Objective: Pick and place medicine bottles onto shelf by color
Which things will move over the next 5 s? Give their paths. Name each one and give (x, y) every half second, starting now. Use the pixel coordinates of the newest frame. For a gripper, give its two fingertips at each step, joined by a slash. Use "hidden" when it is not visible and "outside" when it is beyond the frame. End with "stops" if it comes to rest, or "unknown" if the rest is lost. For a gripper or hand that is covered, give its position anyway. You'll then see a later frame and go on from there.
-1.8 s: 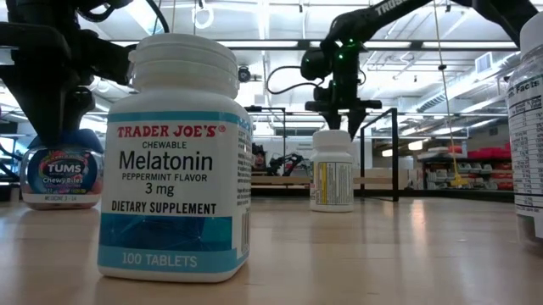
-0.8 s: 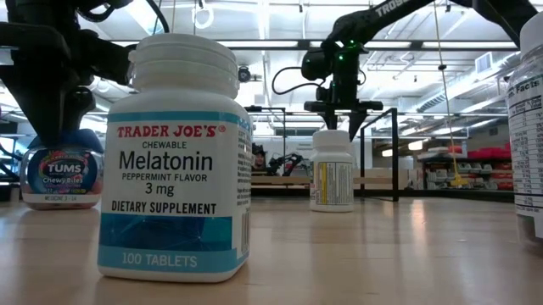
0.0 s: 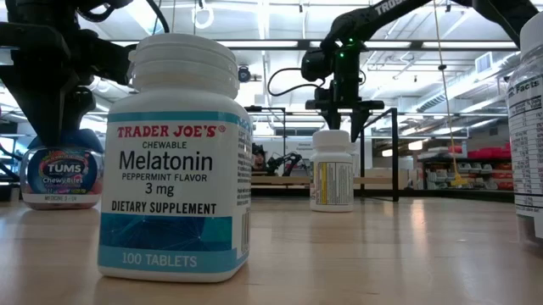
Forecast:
robot's left gripper: (67, 155)/(52, 147) (67, 155)/(52, 147) (67, 155)/(52, 147) (63, 155)/(45, 146) (70, 138)/(50, 122) (72, 135)/(44, 120) (81, 135)/(54, 123) (86, 134)/(57, 122) (92, 138)/(69, 130) (81, 167)/(52, 169) (82, 169)/(67, 170)
robot's right gripper: (336, 141)/(353, 140) (336, 139)/(352, 138) (335, 139)/(351, 139) (320, 112)/(335, 116) (318, 61)/(337, 73) (337, 42)/(359, 56) (350, 8)/(372, 26) outside outside outside outside

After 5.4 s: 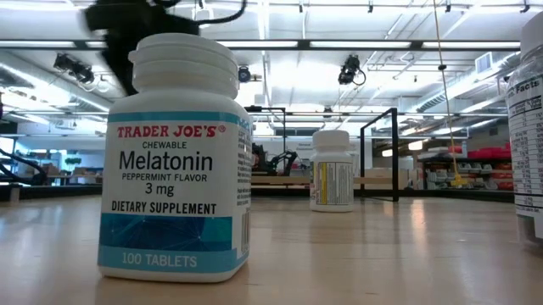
robot's left gripper: (158, 126)/(154, 119) (219, 104)/(223, 98) (228, 137)/(232, 135) (218, 146)/(218, 146) (219, 149)/(215, 149) (216, 154)/(211, 155) (218, 153)/(212, 156) (219, 152)/(214, 154) (221, 144)/(217, 146) (229, 124)/(223, 125) (268, 82)/(266, 65)

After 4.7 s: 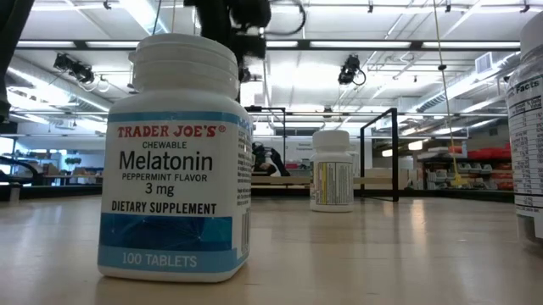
white bottle with yellow label: (332, 171) (332, 171) (332, 171) (332, 171) (332, 171) (331, 168) (330, 162) (300, 124) (273, 135) (266, 146) (266, 152)
robot's left gripper: (240, 108)/(237, 106) (298, 67)/(300, 44) (332, 108)/(344, 95) (331, 138)/(341, 130) (328, 153)/(338, 150) (328, 157)/(342, 153) (327, 144)/(336, 141) (300, 113)/(304, 111) (274, 125)/(280, 125) (268, 133)/(277, 132) (263, 141)/(275, 140)

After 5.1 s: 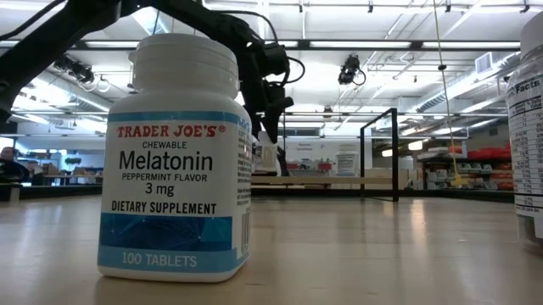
robot's left gripper: (263, 142)/(275, 142) (262, 146)/(276, 146) (257, 145)/(274, 144) (258, 123)/(274, 121) (281, 49)/(293, 28) (279, 9)/outside (250, 28)/outside (253, 93)/(238, 65) (218, 155)/(196, 138) (223, 165)/(198, 150) (235, 168)/(216, 156)

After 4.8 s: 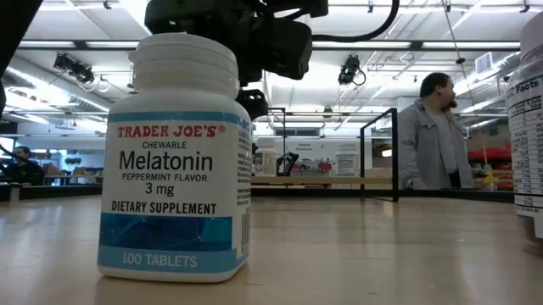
amber pill bottle: hidden hidden hidden hidden hidden (267, 145) (266, 148) (266, 151) (267, 155) stops
robot's left gripper: (228, 168)/(207, 155) (239, 169)/(225, 162) (231, 162)/(222, 156) (267, 129)/(269, 125) (266, 129)/(273, 126) (264, 145)/(273, 142) (262, 145)/(271, 143) (265, 145)/(274, 141) (264, 145)/(274, 141) (267, 117)/(277, 112) (267, 60)/(275, 48)

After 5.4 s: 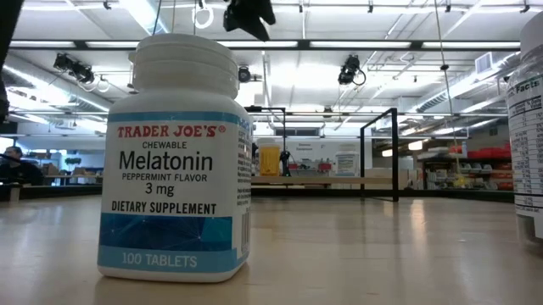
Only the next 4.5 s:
clear bottle with green label: (538, 136) (538, 136) (539, 136) (533, 135) (470, 130) (323, 109) (320, 123) (320, 124) (317, 125) (314, 131)
robot's left gripper: (266, 40)/(272, 23) (201, 2)/outside outside outside outside outside outside outside outside outside
robot's right gripper: outside outside outside outside (459, 55)/(447, 86) (321, 77)/(330, 88) (317, 99)/(325, 104) (316, 100)/(326, 106) (314, 102)/(325, 107) (309, 107)/(319, 110)

